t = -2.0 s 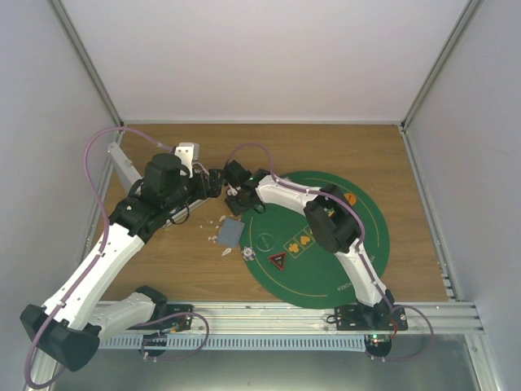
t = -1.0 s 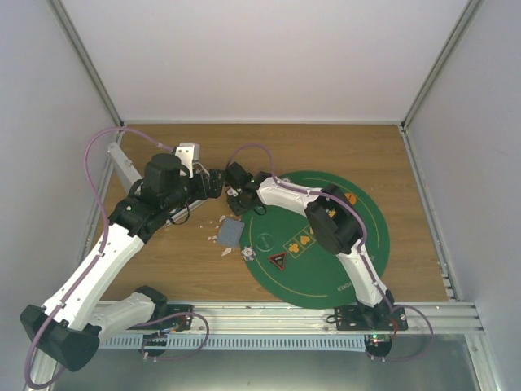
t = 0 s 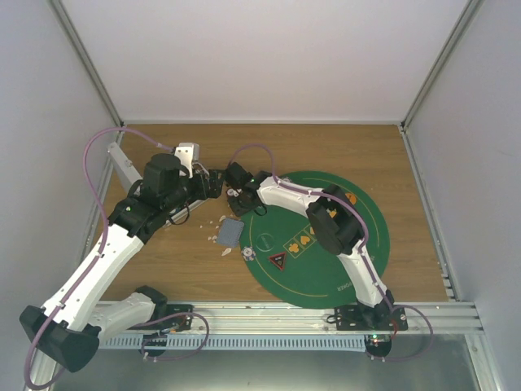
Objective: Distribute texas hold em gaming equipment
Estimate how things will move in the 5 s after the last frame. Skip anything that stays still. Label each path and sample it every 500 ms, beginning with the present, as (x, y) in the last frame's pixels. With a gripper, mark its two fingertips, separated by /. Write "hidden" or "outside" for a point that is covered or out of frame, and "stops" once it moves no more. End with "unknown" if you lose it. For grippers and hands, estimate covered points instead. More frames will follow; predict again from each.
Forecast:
robot's right gripper: (236, 209)/(246, 203) (232, 206)/(242, 200) (234, 208)/(244, 203) (255, 202)/(266, 198) (309, 192)/(321, 191) (341, 185)/(353, 186) (343, 182)/(354, 183) (341, 184)/(352, 185) (340, 184)/(354, 186) (336, 166)/(358, 168) (261, 175)/(284, 171)

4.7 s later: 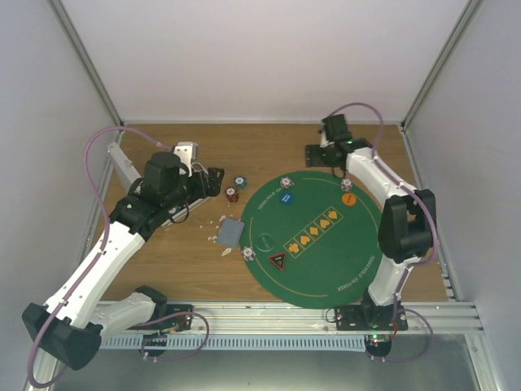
robot's right gripper: (307, 158)/(332, 158) (233, 187)/(254, 181) (223, 199)/(241, 191) (224, 200)/(240, 193) (223, 199)/(238, 192) (223, 199)/(238, 192) (226, 200)/(239, 194) (227, 198)/(238, 193) (228, 197)/(238, 192) (229, 196)/(239, 191) (246, 217)/(256, 211)

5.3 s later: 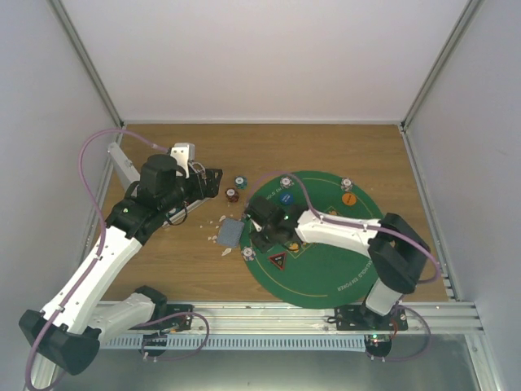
robot's right gripper: (255, 241)/(264, 234) (256, 269)/(264, 259) (252, 271)/(260, 262) (254, 274)/(262, 265) (253, 275)/(263, 264) (242, 263)/(256, 249) (231, 217)/(249, 208) (229, 204)/(246, 197) (225, 199)/(242, 192) stops

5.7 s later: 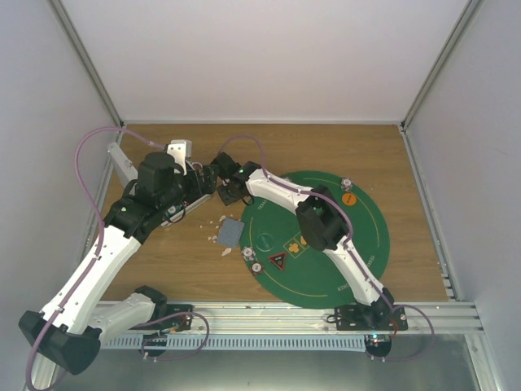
robot's right gripper: (226, 197)/(237, 191) (226, 197)/(238, 191) (227, 198)/(238, 192) (228, 197)/(237, 192) (227, 195)/(237, 190) (237, 205)/(247, 199) (266, 199)/(277, 196) (265, 186)/(276, 183) (266, 188)/(276, 185) (266, 187)/(278, 183) (250, 188)/(265, 182)

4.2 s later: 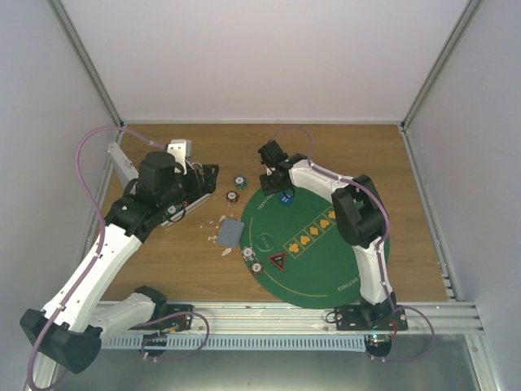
robot's right gripper: (266, 188)/(278, 184) (264, 185)/(277, 181) (230, 202)/(248, 193) (226, 208)/(246, 198) (226, 205)/(244, 196) (226, 202)/(242, 194) (227, 201)/(241, 194) (228, 199)/(238, 194) (227, 200)/(237, 194) (226, 198)/(235, 193) (246, 209)/(256, 204)

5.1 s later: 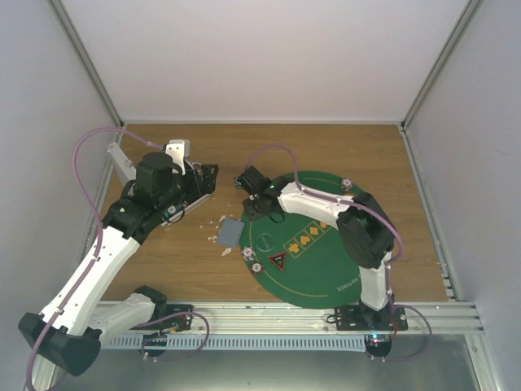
robot's right gripper: (251, 210)/(261, 206) (314, 206)/(325, 206) (359, 200)/(371, 205) (362, 194)/(372, 198) (360, 189)/(371, 193) (357, 189)/(371, 195) (356, 173)/(372, 179) (266, 170)/(288, 165) (232, 182)/(253, 171) (233, 185)/(250, 175) (235, 184)/(248, 176)

